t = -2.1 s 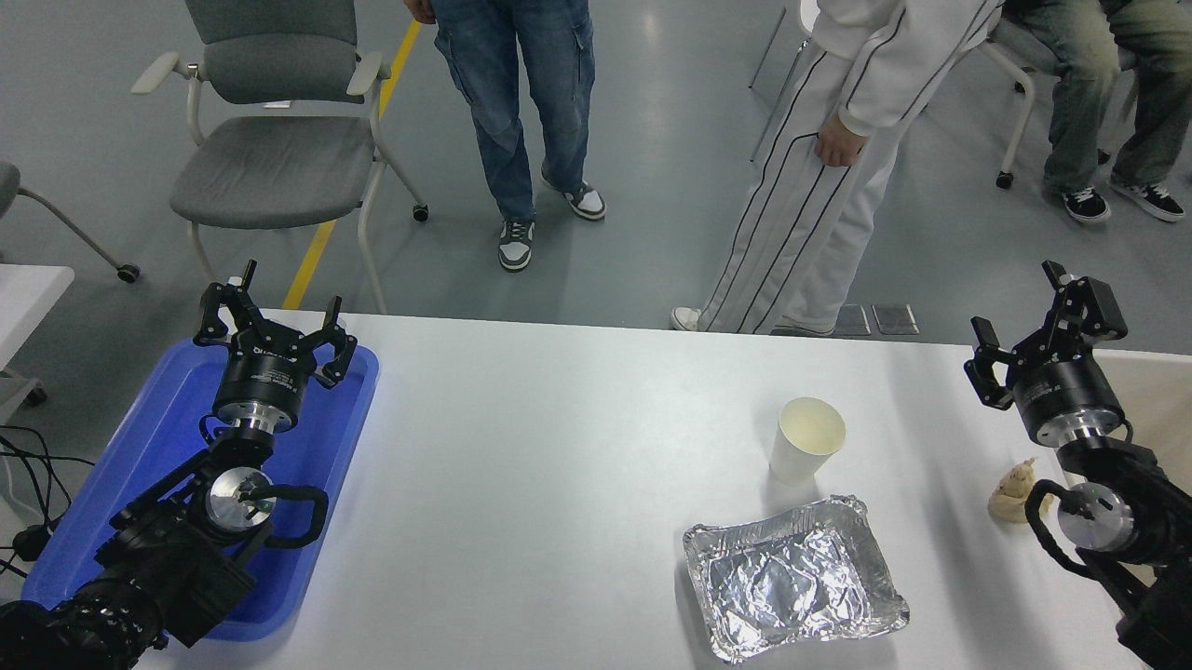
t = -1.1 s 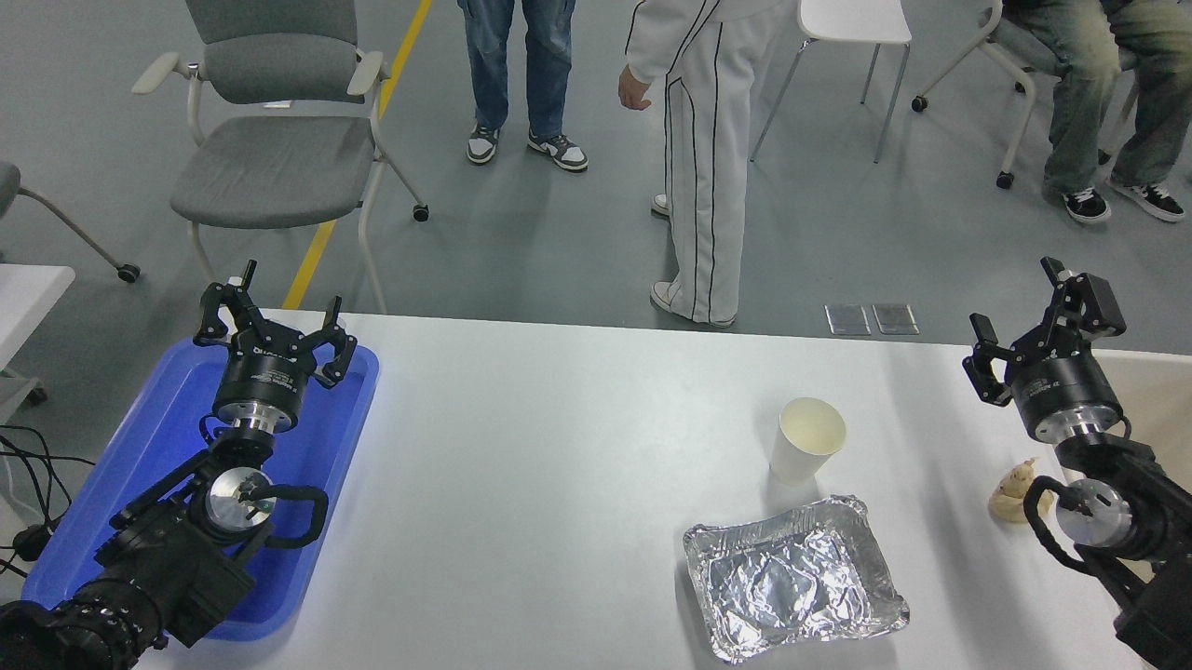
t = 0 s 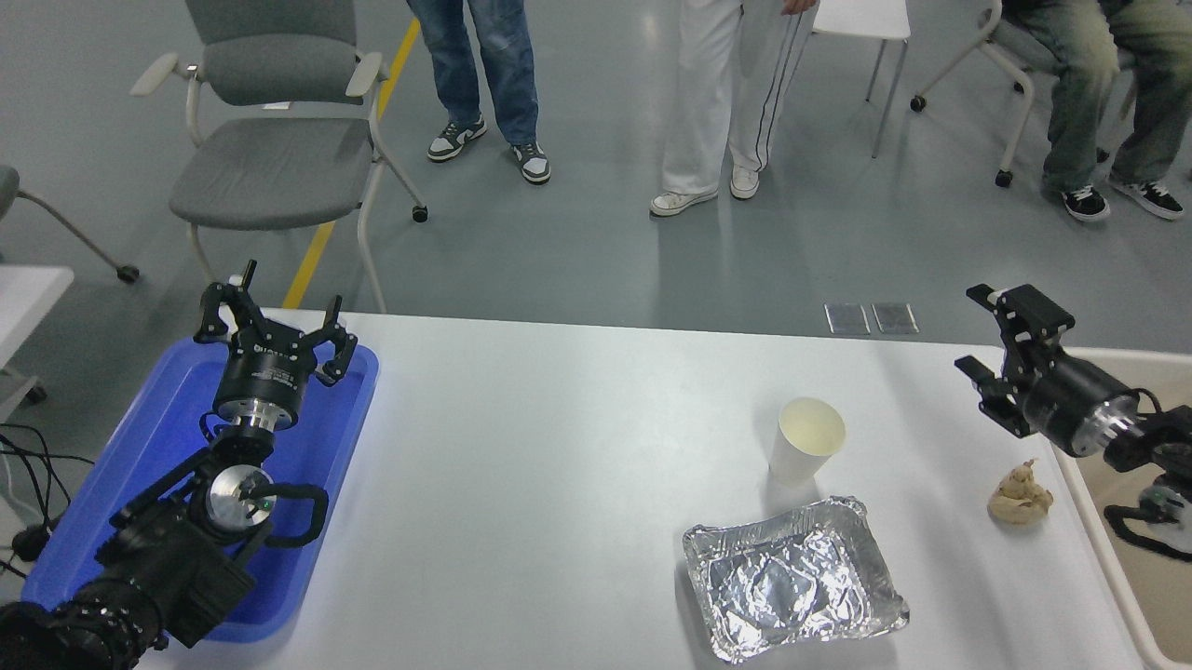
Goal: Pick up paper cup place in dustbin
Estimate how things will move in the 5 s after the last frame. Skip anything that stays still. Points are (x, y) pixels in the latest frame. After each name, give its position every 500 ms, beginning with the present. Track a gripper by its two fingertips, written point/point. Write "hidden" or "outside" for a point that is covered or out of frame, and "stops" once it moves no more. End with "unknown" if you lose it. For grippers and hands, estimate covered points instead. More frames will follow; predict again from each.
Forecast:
robot's right gripper: (967, 297)/(959, 360) (951, 347)/(993, 398) (953, 413)/(1032, 446) (912, 425)/(1005, 428) (857, 393)/(951, 383) (832, 378)/(915, 368) (804, 356)/(880, 348) (779, 407)/(846, 403) (788, 415)/(852, 413) (811, 427)/(858, 424) (833, 435)/(839, 434)

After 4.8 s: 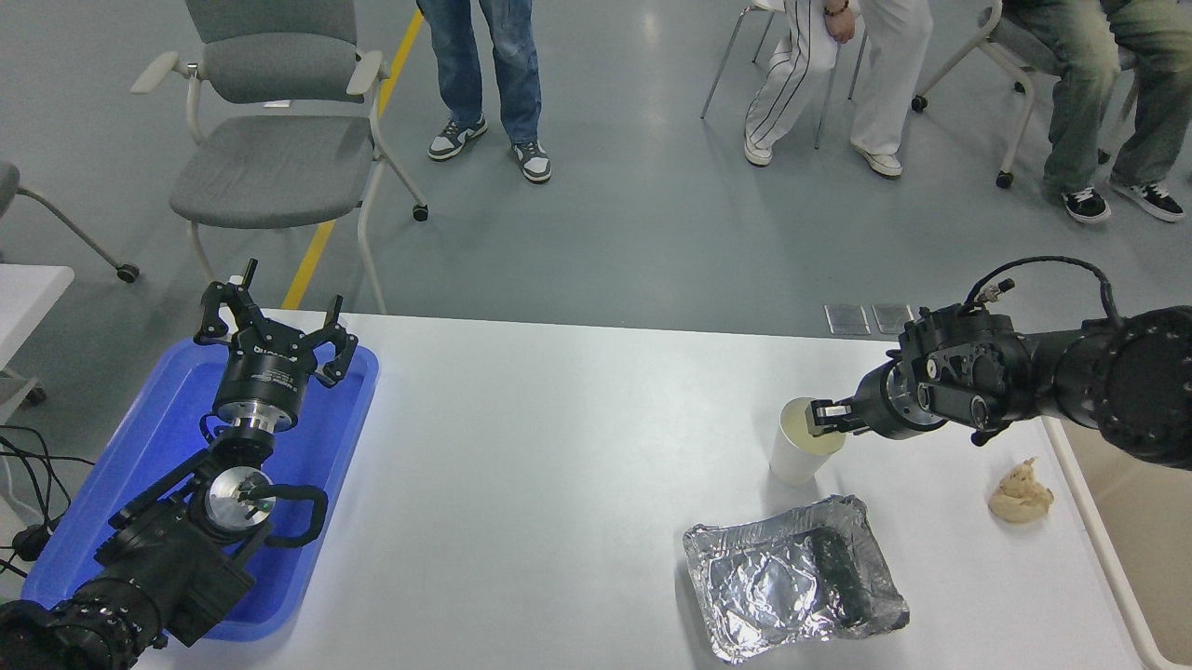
white paper cup: (805, 441) (800, 447) (804, 455) (861, 422) (920, 324) (957, 289) (1087, 310) (1158, 401) hidden hidden hidden
robot's right gripper: (829, 429)/(846, 428) (833, 446)/(833, 446) (831, 454)/(831, 454) (894, 417)/(894, 417) (961, 320)/(961, 320) (1012, 282)/(1012, 282) (1157, 319)/(1157, 319) outside outside outside outside

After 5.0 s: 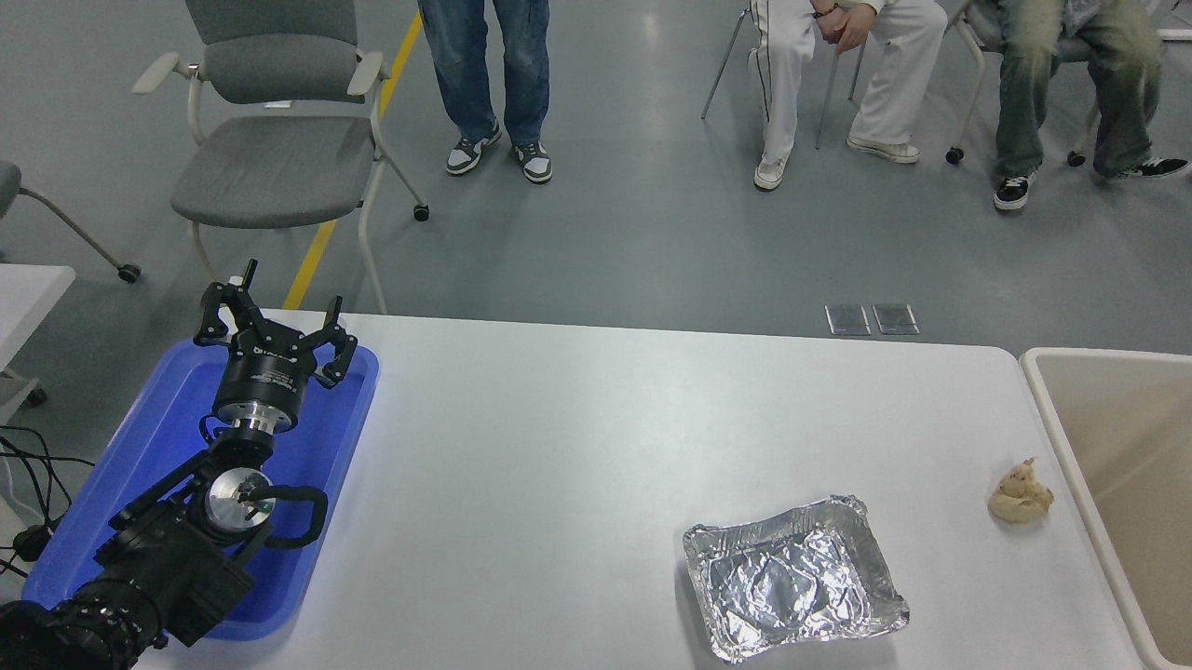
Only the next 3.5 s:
robot's right gripper: outside outside outside outside outside (1119, 365)/outside (1048, 352)/(1158, 364) (958, 308)/(1063, 301)

